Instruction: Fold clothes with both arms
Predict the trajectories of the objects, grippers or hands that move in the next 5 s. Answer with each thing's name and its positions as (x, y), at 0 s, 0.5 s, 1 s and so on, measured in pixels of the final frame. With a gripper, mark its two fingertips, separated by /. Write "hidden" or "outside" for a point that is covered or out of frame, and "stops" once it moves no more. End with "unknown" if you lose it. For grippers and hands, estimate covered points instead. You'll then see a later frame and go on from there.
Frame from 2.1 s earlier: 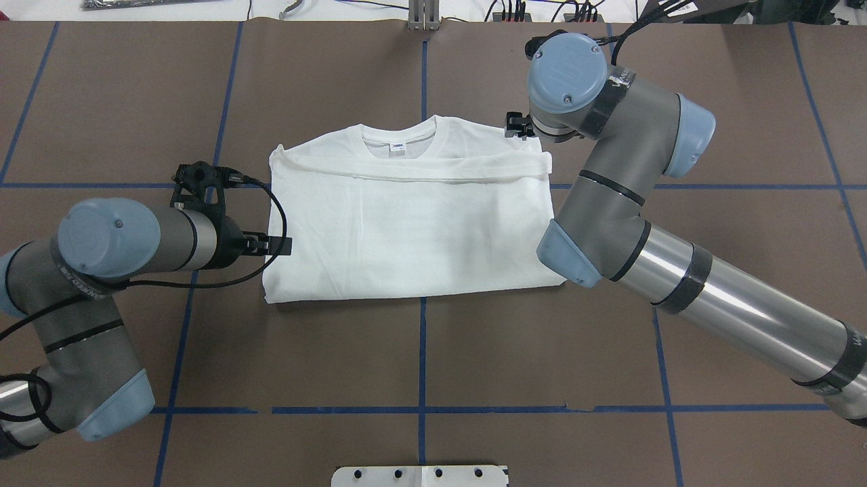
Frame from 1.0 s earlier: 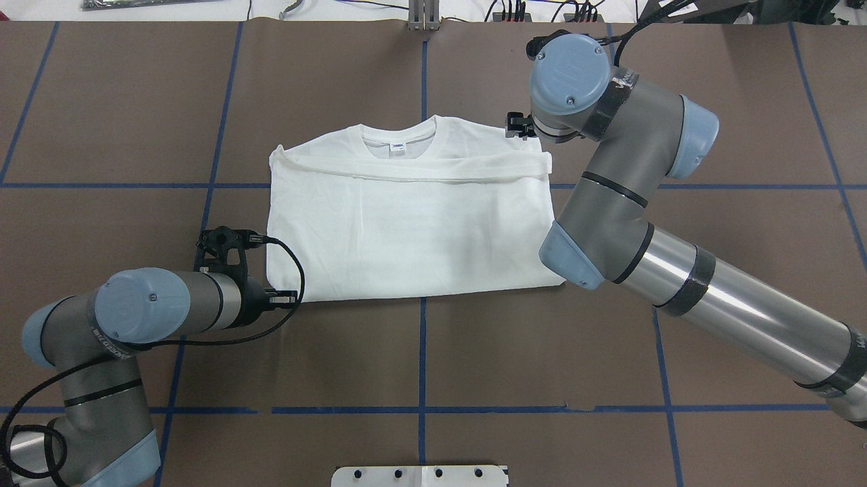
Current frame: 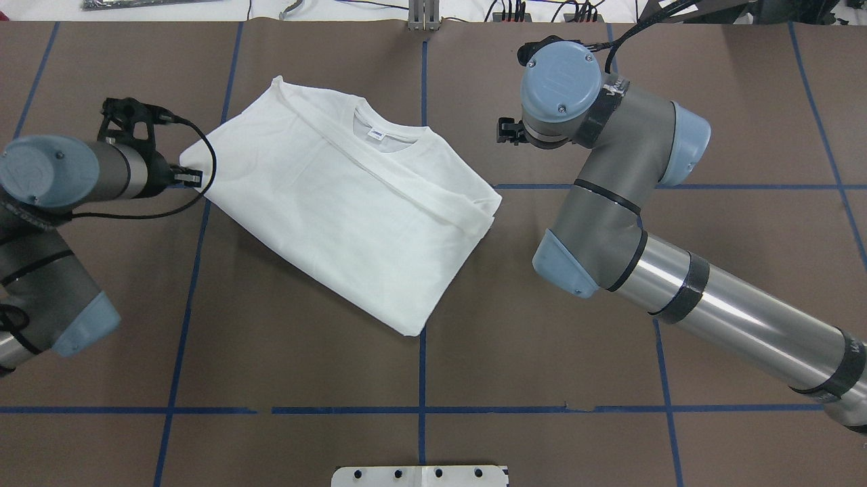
white t-shirt: (355, 200) (312, 173) (301, 158) (301, 158) (301, 158) (301, 158) (301, 158) (301, 158) (301, 158) (325, 168) (354, 182)
robot's left gripper: (189, 173)/(191, 174) (189, 81)/(192, 82) (189, 48)/(200, 52) (150, 61)/(194, 75) (134, 68)/(182, 83) stops
robot's right gripper: (517, 141)/(569, 139) (493, 156)/(546, 155) (448, 165)/(500, 171) (389, 146)/(435, 159) (377, 133)/(414, 145) (382, 139)/(417, 147) (380, 146)/(414, 154) (382, 148)/(411, 155) (395, 152)/(396, 152) (404, 157)/(406, 157) (473, 210)/(474, 210)

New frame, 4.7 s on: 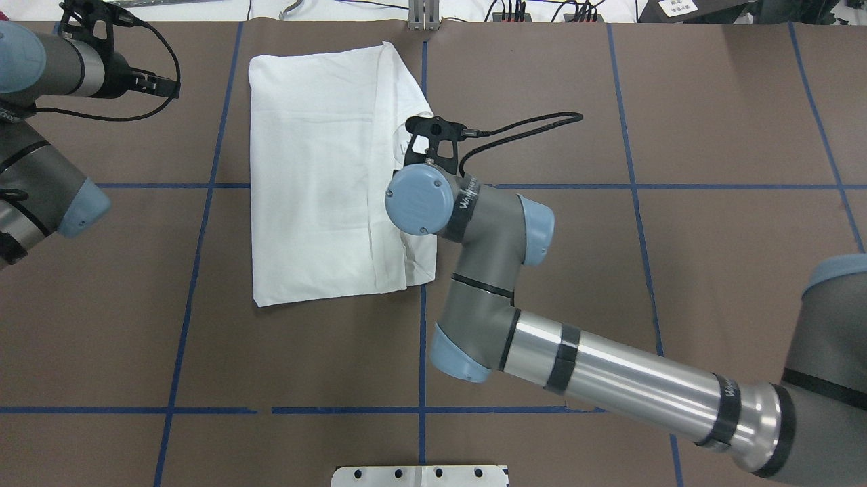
white t-shirt: (340, 174) (365, 188) (390, 202) (402, 208) stops
robot's right gripper: (432, 180)/(433, 180) (494, 227)/(496, 227) (460, 218)/(495, 220) (402, 222)/(453, 224) (410, 263)/(458, 262) (415, 283)/(464, 281) (431, 290)/(479, 286) (498, 304)/(547, 293) (516, 303)/(568, 290) (415, 282)/(463, 270) (413, 294)/(440, 281)

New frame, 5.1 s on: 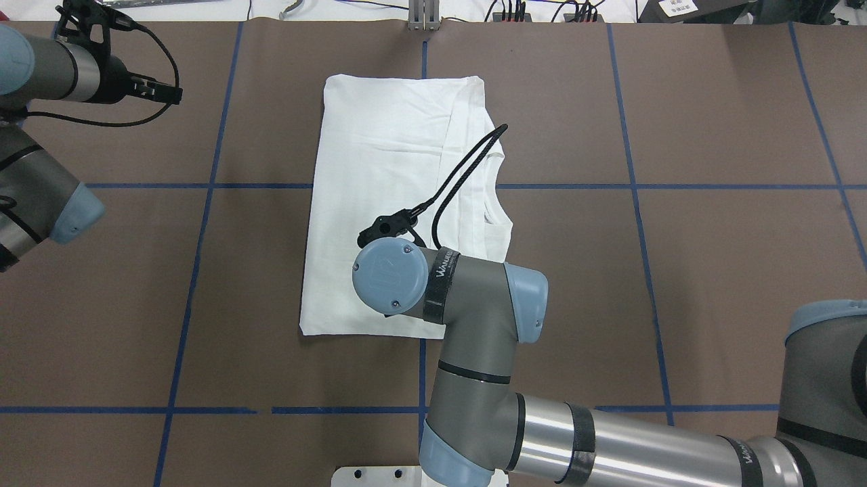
robot's left gripper: (132, 79)/(179, 94) (131, 79)/(179, 94) (130, 81)/(177, 97) (130, 82)/(177, 97) (131, 83)/(179, 98) (145, 124)/(191, 133) (204, 236)/(251, 235) (286, 321)/(337, 317) (304, 334)/(351, 330) (310, 326)/(353, 323) (316, 324)/(358, 320)
robot's right gripper: (418, 298)/(442, 285) (430, 302)/(443, 294) (444, 295)/(445, 294) (497, 308)/(499, 307) (483, 315)/(510, 308) (461, 290)/(517, 279) (488, 287)/(544, 283) stops

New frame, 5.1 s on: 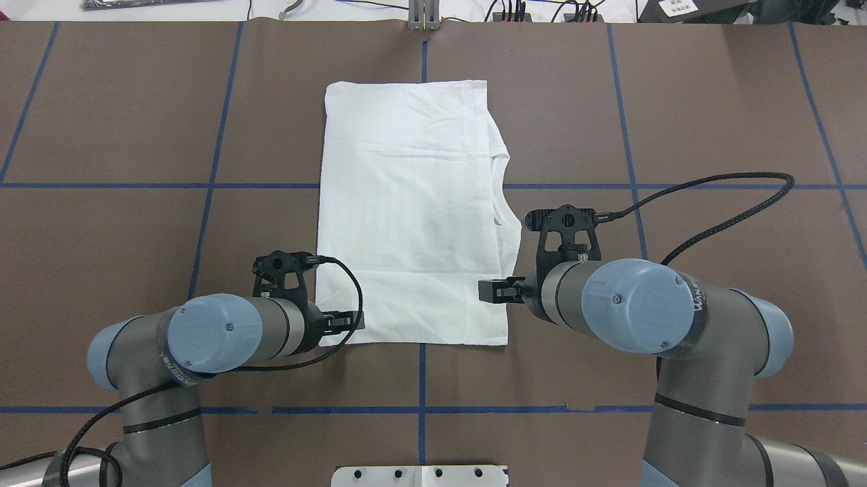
robot's left gripper: (315, 324)/(357, 321) (314, 326)/(353, 322) (319, 326)/(349, 323) (335, 323)/(337, 323) stops
robot's right gripper: (491, 287)/(546, 285) (492, 288)/(548, 285) (493, 287)/(548, 284) (493, 290)/(547, 295) (483, 320)/(524, 342) (468, 320)/(508, 350) (466, 309)/(504, 338) (469, 306)/(506, 335) (469, 303)/(501, 328) (473, 304)/(507, 329) (474, 305)/(509, 330)

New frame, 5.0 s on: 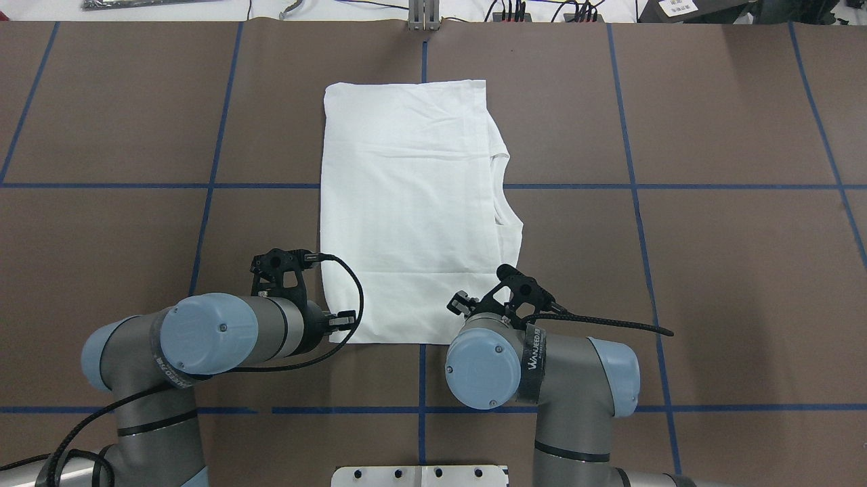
white t-shirt: (415, 215) (415, 215) (415, 215) (415, 215) (415, 221) (409, 262) (403, 277) (400, 260) (396, 243) (394, 235) (394, 232)
robot's left gripper: (339, 322)/(342, 321) (339, 322)/(342, 321) (339, 322)/(342, 321) (339, 322)/(342, 321) (340, 323)/(344, 323) (315, 346)/(319, 345) (310, 326)/(314, 326) (299, 223)/(303, 222) (315, 181)/(318, 181) (318, 171)/(322, 170) (262, 143)/(310, 149)
robot's right gripper: (474, 305)/(509, 330) (475, 305)/(508, 329) (468, 305)/(498, 327) (477, 306)/(487, 314) (480, 299)/(483, 301) (505, 333)/(509, 337) (487, 316)/(491, 319) (460, 247)/(464, 250) (451, 205)/(454, 207) (445, 186)/(464, 196) (412, 190)/(458, 211)

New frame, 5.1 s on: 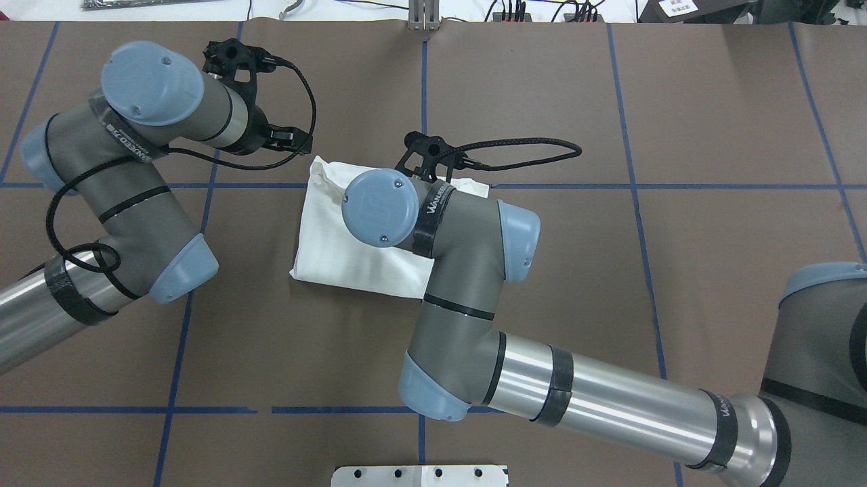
robot's left gripper: (252, 141)/(303, 149) (245, 138)/(297, 146) (244, 133)/(296, 141) (241, 137)/(293, 145) (262, 167)/(312, 169) (288, 153)/(334, 154) (253, 102)/(300, 103) (211, 86)/(261, 93) (93, 93)/(149, 113) outside outside
robot's right gripper: (406, 204)/(453, 224) (406, 223)/(451, 238) (432, 182)/(475, 194) (445, 111)/(489, 120) (439, 116)/(485, 121) (461, 129)/(510, 132) (472, 134)/(520, 137) (503, 126)/(552, 127) (642, 125)/(697, 112) (865, 158)/outside outside

